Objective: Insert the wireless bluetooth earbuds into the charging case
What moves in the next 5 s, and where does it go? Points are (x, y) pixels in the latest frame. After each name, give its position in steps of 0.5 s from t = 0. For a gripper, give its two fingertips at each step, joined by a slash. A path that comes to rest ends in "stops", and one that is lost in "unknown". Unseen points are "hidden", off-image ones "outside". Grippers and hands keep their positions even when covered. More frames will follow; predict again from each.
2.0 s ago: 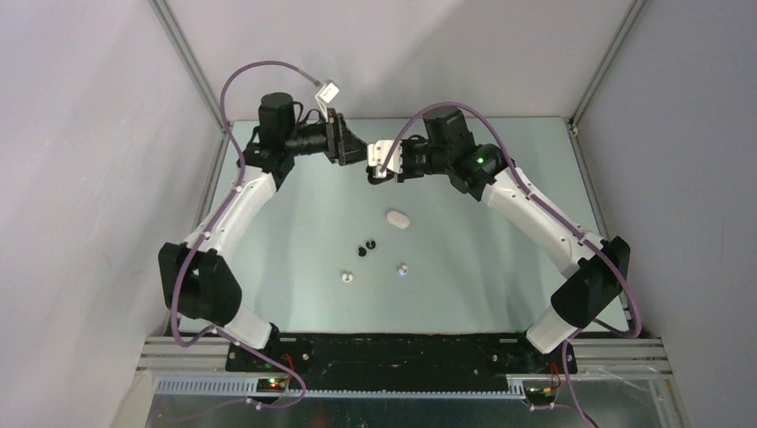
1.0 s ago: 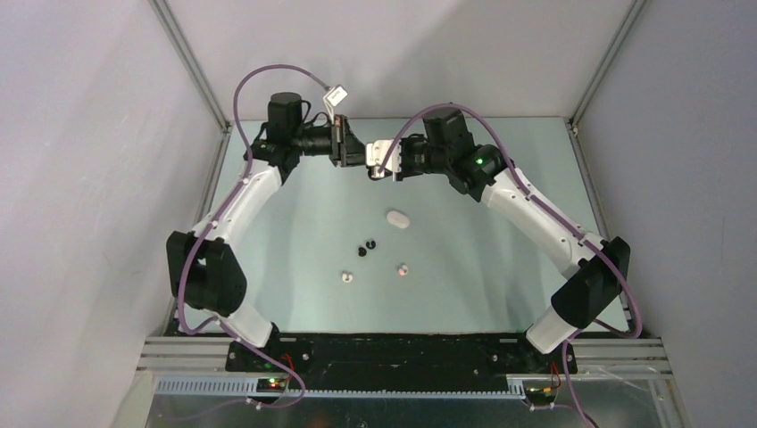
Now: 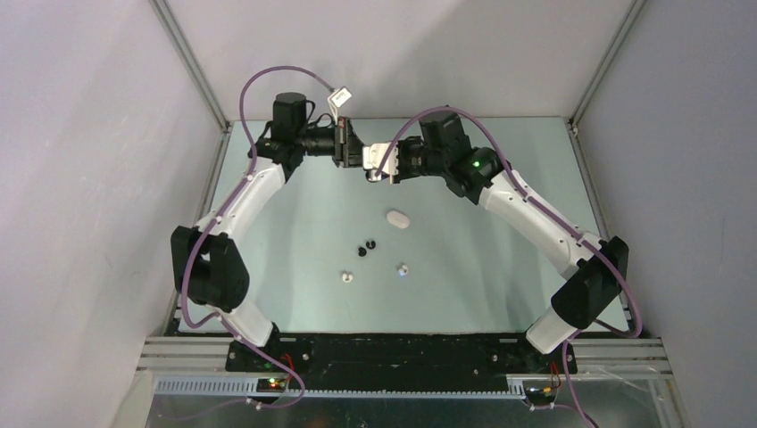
black charging case: (376, 170) (375, 167) (357, 170) (327, 180) (316, 183) (310, 183) (308, 184) (307, 184) (305, 185) (302, 187) (299, 188)
robot's left gripper: (381, 161)/(382, 161) (377, 158)/(378, 158) (353, 160)/(354, 160) (322, 171)/(324, 172) (310, 176)/(312, 176) (307, 175)/(309, 175) (305, 174)/(308, 174) (302, 175)/(305, 175) (301, 175)/(303, 175) (298, 178)/(301, 178) (295, 180)/(298, 180)
robot's right gripper: (383, 156)/(383, 156) (384, 148)/(388, 129) (412, 169)/(418, 147) (385, 233)/(384, 226) (363, 244)/(363, 239) (360, 246)/(361, 243) (362, 244)/(362, 242) (375, 262)/(372, 255) (376, 262)/(370, 256) (370, 257)/(364, 253) (366, 251)/(362, 247)

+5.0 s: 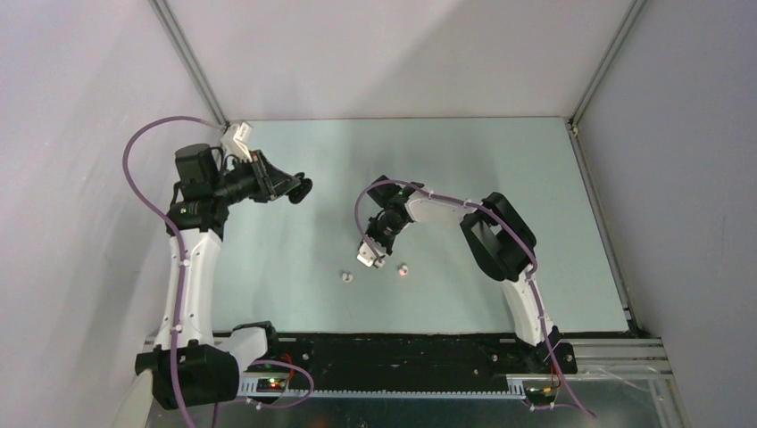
black charging case: (299, 188) (298, 188) (297, 188) (297, 190) (297, 192) (297, 192) (297, 192) (297, 193) (298, 196) (348, 201) (370, 199)
robot's left gripper: (295, 180)/(298, 180) (292, 179)/(295, 179) (292, 179)/(295, 179) (293, 182)/(295, 182) (292, 183)/(295, 183) (292, 184)/(295, 183) (292, 184)/(294, 183) (292, 185)/(295, 185) (295, 187)/(298, 187) (350, 192)/(352, 193) (377, 189)/(379, 190)
robot's right gripper: (366, 250)/(362, 247) (369, 254)/(365, 252) (368, 255)/(364, 253) (365, 254)/(361, 252) (362, 253)/(359, 252) (356, 253)/(353, 252) (358, 254)/(354, 251) (356, 253)/(354, 252) (365, 240)/(365, 240) (400, 205)/(400, 205) (400, 200)/(400, 200)

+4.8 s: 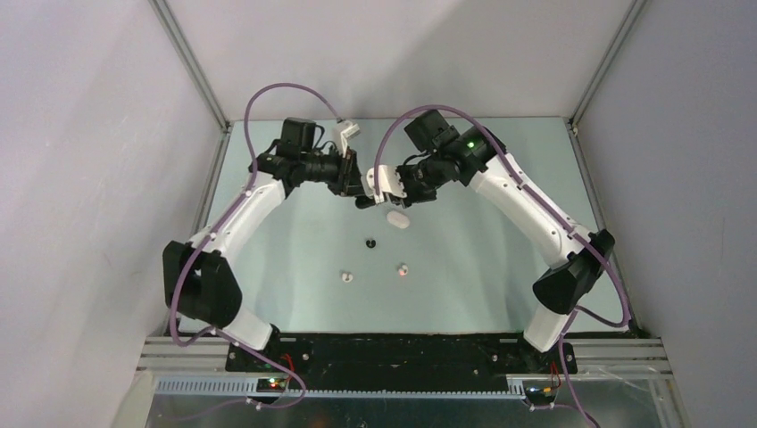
black charging case: (367, 199) (373, 199) (378, 199) (378, 198) (378, 198) (378, 197) (379, 197) (371, 195) (344, 194) (325, 208) (315, 212)
robot's left gripper: (370, 189)/(372, 190) (382, 192)/(383, 194) (382, 191)/(383, 192) (382, 190)/(383, 192) (383, 189)/(384, 191) (383, 189)/(384, 190) (383, 188)/(384, 189) (381, 186)/(382, 188) (344, 185)/(346, 186) (324, 202)/(327, 203) (310, 205)/(313, 205)
robot's right gripper: (400, 201)/(400, 201) (395, 198)/(395, 198) (387, 196)/(387, 196) (386, 198)/(386, 198) (386, 197)/(386, 197) (385, 197)/(385, 197) (386, 196)/(385, 188) (401, 176)/(402, 164) (398, 209)/(398, 207) (380, 252)/(379, 250) (373, 251)/(371, 246)

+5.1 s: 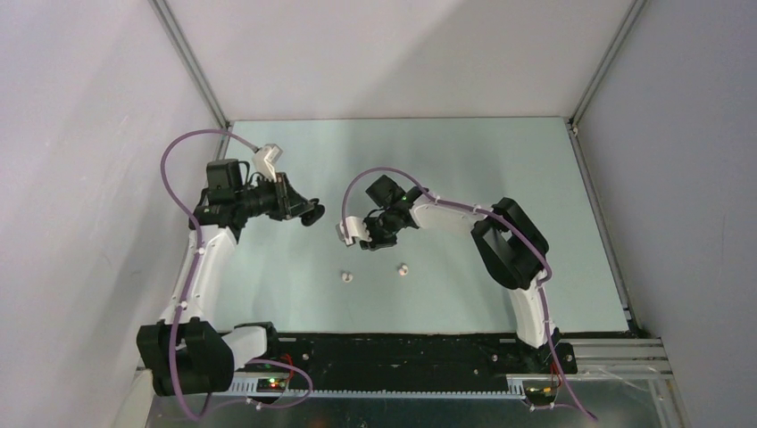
black charging case: (312, 213) (311, 213) (311, 213) (311, 211) (326, 205) (355, 194) (372, 192) stops
robot's left gripper: (309, 204)/(312, 205) (308, 204)/(311, 204) (308, 204)/(311, 204) (308, 203)/(311, 203) (317, 202)/(319, 202) (359, 175)/(360, 176) (376, 182)/(377, 184) stops
robot's right gripper: (372, 249)/(370, 245) (371, 248)/(369, 244) (371, 244)/(370, 239) (369, 238)/(368, 236) (377, 219)/(376, 219) (366, 186)/(365, 185) (365, 187)/(364, 186) (368, 194)/(368, 193) stops

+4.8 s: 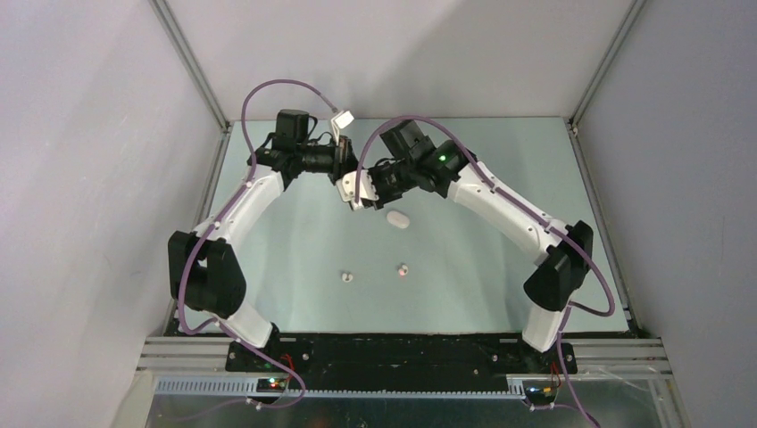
black charging case: (374, 192) (374, 191) (369, 204) (358, 233) stops
white charging case: (397, 219) (397, 219) (397, 219) (397, 219) (397, 219) (397, 219) (397, 219) (397, 219) (397, 219) (395, 219) (392, 202)
robot's left gripper: (376, 181)/(377, 182) (376, 181)/(378, 183) (374, 189)/(375, 190) (360, 227)/(362, 227) (351, 229)/(357, 229) (327, 194)/(336, 196) (305, 209)/(326, 210) (310, 211)/(332, 212) (312, 211)/(333, 212) (315, 209)/(336, 209) (331, 197)/(348, 199)
robot's right gripper: (365, 197)/(363, 192) (377, 188)/(375, 178) (410, 188)/(415, 169) (422, 201)/(429, 185) (425, 206)/(431, 190) (420, 215)/(423, 204) (400, 212)/(405, 201) (394, 227)/(402, 210) (398, 228)/(405, 215) (401, 226)/(405, 215) (406, 221)/(409, 211)

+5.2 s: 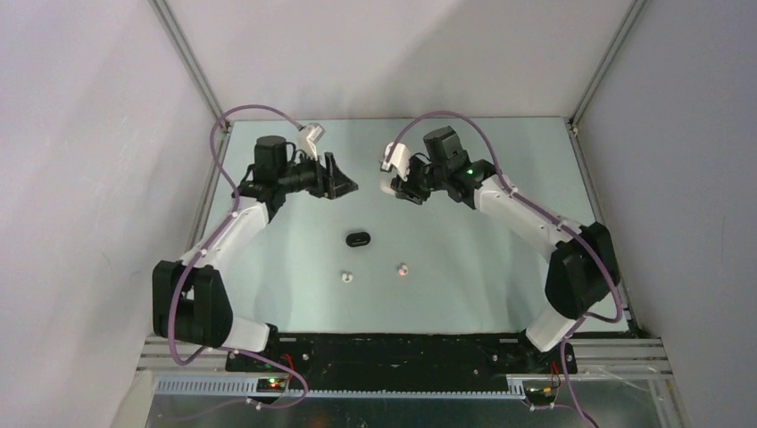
white charging case: (390, 188) (382, 188) (380, 187) (380, 186) (375, 195) (372, 200) (371, 201) (373, 202) (373, 198) (374, 192) (375, 192)
robot's left gripper: (344, 182)/(357, 186) (366, 190)/(374, 194) (375, 190)/(380, 192) (378, 189)/(381, 190) (374, 196)/(375, 201) (370, 199)/(371, 206) (371, 201)/(372, 209) (371, 204)/(372, 211) (369, 198)/(371, 204) (372, 192)/(373, 196) (372, 193)/(373, 197)
robot's right gripper: (397, 195)/(401, 183) (384, 197)/(387, 184) (383, 197)/(386, 184) (385, 196)/(387, 183) (396, 201)/(401, 174) (379, 215)/(380, 193) (378, 208)/(380, 192) (383, 193)/(386, 179) (388, 187)/(393, 172) (381, 195)/(383, 181) (384, 192)/(386, 183)

